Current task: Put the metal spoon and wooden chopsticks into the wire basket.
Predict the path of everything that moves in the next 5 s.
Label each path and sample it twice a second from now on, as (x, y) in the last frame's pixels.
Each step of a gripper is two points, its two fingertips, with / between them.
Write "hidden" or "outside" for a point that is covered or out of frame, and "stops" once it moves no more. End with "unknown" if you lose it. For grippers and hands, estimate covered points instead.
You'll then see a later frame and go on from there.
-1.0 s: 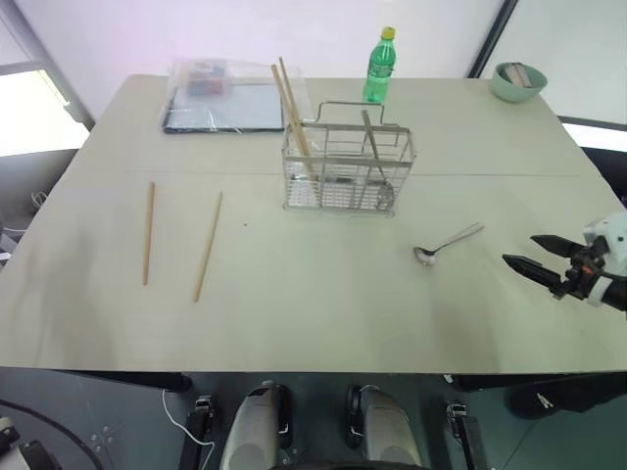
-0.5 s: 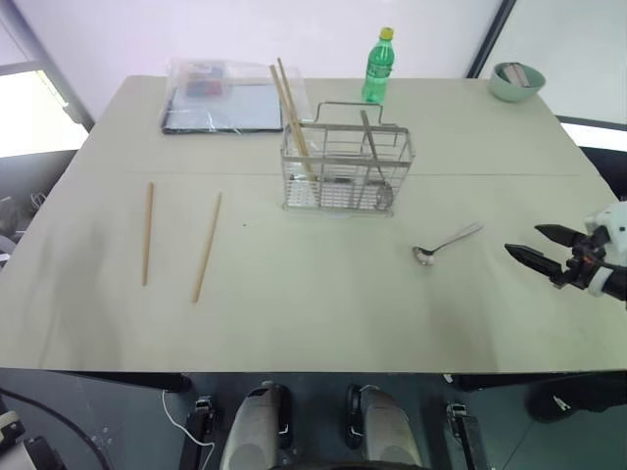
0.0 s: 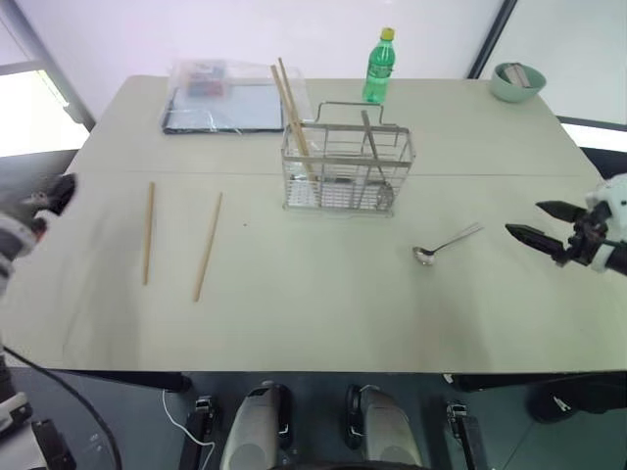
metal spoon: (444, 245) (434, 243) (434, 243) (428, 243) (410, 213) (384, 93) (371, 106) (366, 147) (362, 149) (372, 149) (373, 149)
wooden chopstick: (149, 233) (137, 239) (137, 239) (135, 242) (136, 241) (139, 238) (137, 239) (136, 239) (136, 239) (146, 233) (146, 233)
wooden chopstick: (209, 247) (198, 252) (198, 252) (196, 254) (196, 253) (199, 250) (198, 251) (198, 252) (198, 252) (206, 247) (206, 247)
left gripper: (65, 176)/(75, 176) (264, 184)/(283, 227) (315, 207)/(328, 252) (315, 194)/(330, 240) (303, 182)/(320, 228) (292, 163)/(310, 205) (285, 152)/(305, 192) (258, 141)/(279, 175) (160, 127)/(172, 132) (143, 203)/(157, 210) (145, 211)/(165, 211)
right gripper: (535, 204)/(505, 225) (466, 181)/(461, 219) (424, 229)/(434, 257) (417, 239)/(420, 247) (399, 210)/(401, 215) (381, 87)/(381, 93) (367, 99)/(367, 104) (381, 107)/(362, 131) (428, 79)/(424, 113) (400, 164)/(404, 202) (406, 168)/(409, 206)

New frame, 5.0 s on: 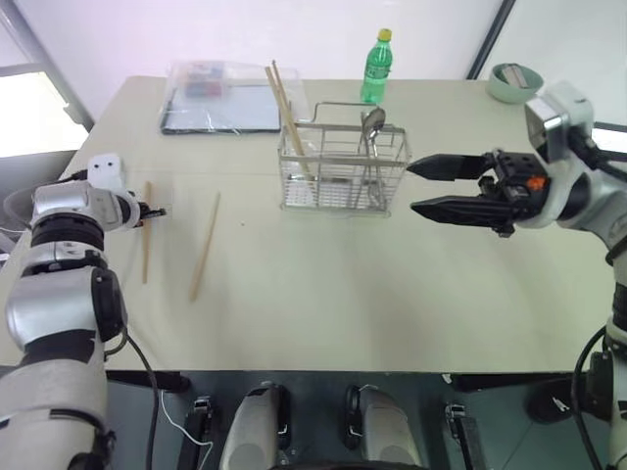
wooden chopstick: (146, 233) (130, 67) (197, 81) (264, 96) (317, 108) (317, 108) (317, 108) (317, 108) (315, 108) (315, 108) (308, 108)
wooden chopstick: (206, 247) (208, 245) (208, 245) (208, 245) (208, 245) (208, 245) (208, 245) (184, 93) (300, 67) (292, 106) (283, 108)
left gripper: (145, 211)/(165, 211) (114, 41)/(121, 41) (145, 26)/(160, 26) (176, 12)/(200, 12) (165, 34)/(204, 31) (200, 178)/(224, 182) (213, 218)/(224, 220) (176, 80)/(187, 80) (288, 0)/(296, 0) (273, 53)/(326, 43) (162, 99)/(193, 144)
right gripper: (406, 168)/(409, 206) (414, 168)/(415, 204) (420, 158)/(418, 190) (426, 148)/(421, 177) (426, 143)/(419, 169) (422, 142)/(415, 168) (425, 143)/(416, 169) (426, 141)/(417, 167) (427, 138)/(418, 164) (435, 139)/(424, 163) (464, 163)/(451, 188)

